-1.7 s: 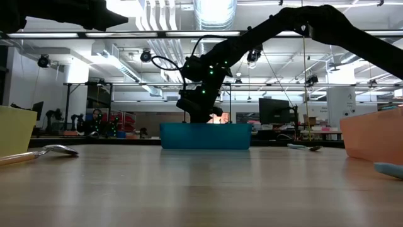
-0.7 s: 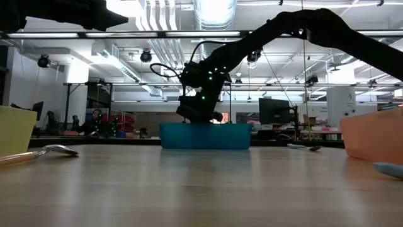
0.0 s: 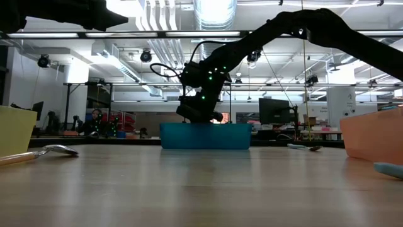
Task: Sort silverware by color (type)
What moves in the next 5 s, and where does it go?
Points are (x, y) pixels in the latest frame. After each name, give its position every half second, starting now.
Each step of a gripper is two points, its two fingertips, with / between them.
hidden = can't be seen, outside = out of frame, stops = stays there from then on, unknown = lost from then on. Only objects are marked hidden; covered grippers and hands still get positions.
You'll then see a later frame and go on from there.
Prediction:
robot's left gripper: (126, 20)/(126, 20) (126, 20)/(126, 20) (126, 20)/(126, 20) (126, 20)/(126, 20) (126, 19)/(126, 19) (126, 20)/(126, 20) (132, 42)/(132, 42) (139, 58)/(139, 58) (141, 61)/(141, 61) stops
robot's right gripper: (193, 139)/(193, 139) (193, 139)/(196, 138) (189, 127)/(192, 127) (179, 101)/(182, 101) (165, 85)/(167, 86) (163, 67)/(165, 68) (154, 55)/(155, 55) (151, 35)/(152, 36) (173, 20)/(174, 22) (210, 31)/(212, 32) (234, 60)/(236, 61)

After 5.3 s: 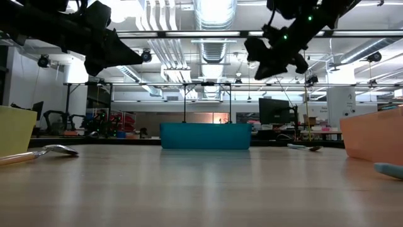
spoon with grey-blue handle: (305, 148) (305, 148) (305, 148) (305, 148) (305, 148) (302, 142) (294, 129) (286, 116) (265, 89) (222, 41) (187, 52)
robot's left gripper: (142, 61)/(142, 61) (142, 61)/(142, 61) (142, 61)/(142, 61) (142, 61)/(142, 61) (142, 61)/(142, 61) (142, 61)/(142, 61) (142, 61)/(142, 61) (142, 61)/(142, 61) (144, 52)/(144, 52) (147, 25)/(147, 23) (143, 60)/(143, 51)
robot's right gripper: (254, 79)/(256, 79) (278, 101)/(279, 101) (280, 104)/(281, 104) (277, 103)/(281, 103) (282, 123)/(292, 123) (296, 149)/(306, 148) (303, 156)/(304, 155) (297, 134)/(298, 134) (256, 79)/(257, 79) (217, 28)/(217, 29) (182, 54)/(182, 53)

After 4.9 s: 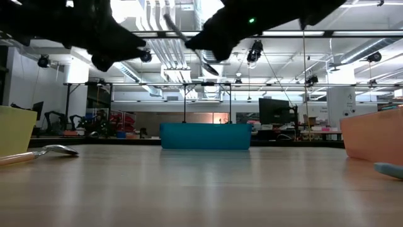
spoon with grey-blue handle: (190, 45) (174, 79) (156, 82) (156, 78) (156, 79) (159, 73) (153, 42) (149, 17) hidden hidden hidden
robot's left gripper: (145, 53)/(145, 45) (129, 90)/(129, 82) (136, 92)/(139, 86) (146, 103)/(149, 99) (150, 101)/(150, 101) (152, 97)/(152, 96) (151, 82)/(151, 82) (145, 25)/(145, 25) (148, 1)/(148, 1) stops
robot's right gripper: (187, 46)/(187, 45) (177, 80)/(177, 79) (160, 81)/(159, 80) (155, 79)/(154, 77) (156, 81)/(155, 79) (162, 71)/(158, 61) (177, 31)/(179, 23) outside outside outside outside

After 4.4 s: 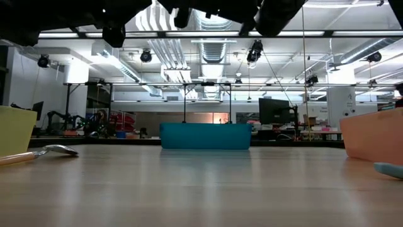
spoon with grey-blue handle: hidden hidden hidden (184, 41) (184, 38) (183, 38) (183, 38) (176, 36) (140, 34) (54, 20) (11, 33)
robot's left gripper: (150, 0)/outside (150, 2)/(150, 0) (151, 26)/(150, 17) (151, 22)/(154, 13) (173, 27)/(180, 21) (179, 33)/(185, 28) (183, 30)/(183, 30) (181, 26)/(181, 26) (153, 26)/(153, 26) (78, 21)/(78, 21) outside
robot's right gripper: outside outside (147, 1)/(148, 1) (181, 47)/(182, 46) (181, 45)/(182, 45) (180, 43)/(181, 43) (179, 44)/(181, 43) (178, 44)/(183, 43) (186, 47)/(192, 45) (193, 53)/(198, 50) (195, 57)/(200, 55)

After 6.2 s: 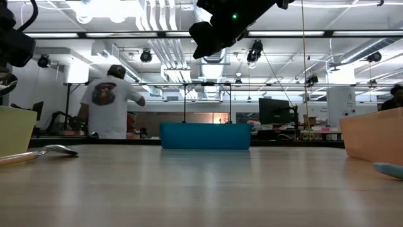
robot's left gripper: outside outside outside outside outside outside outside outside outside (48, 4)/(47, 2) outside
robot's right gripper: (195, 57)/(200, 55) (195, 57)/(200, 55) (195, 58)/(200, 55) (196, 62)/(202, 59) (198, 64)/(203, 61) (200, 66)/(205, 63) (200, 66)/(205, 62) (200, 66)/(205, 62) (200, 66)/(205, 63) (182, 64)/(186, 63) (160, 0)/(158, 6)

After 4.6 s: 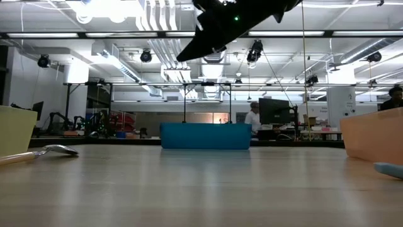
spoon with grey-blue handle: hidden hidden hidden hidden hidden (170, 3) (183, 21) (195, 39) (201, 36) (196, 23) (191, 10)
robot's left gripper: outside outside outside outside outside outside (168, 7)/(167, 0) (174, 25)/(176, 20) (183, 42)/(186, 37) (170, 18)/(175, 14) (167, 1)/outside
robot's right gripper: (178, 60)/(181, 61) outside outside outside outside outside (169, 4)/(169, 4) (189, 25)/(190, 25) (194, 23)/(194, 23) outside outside

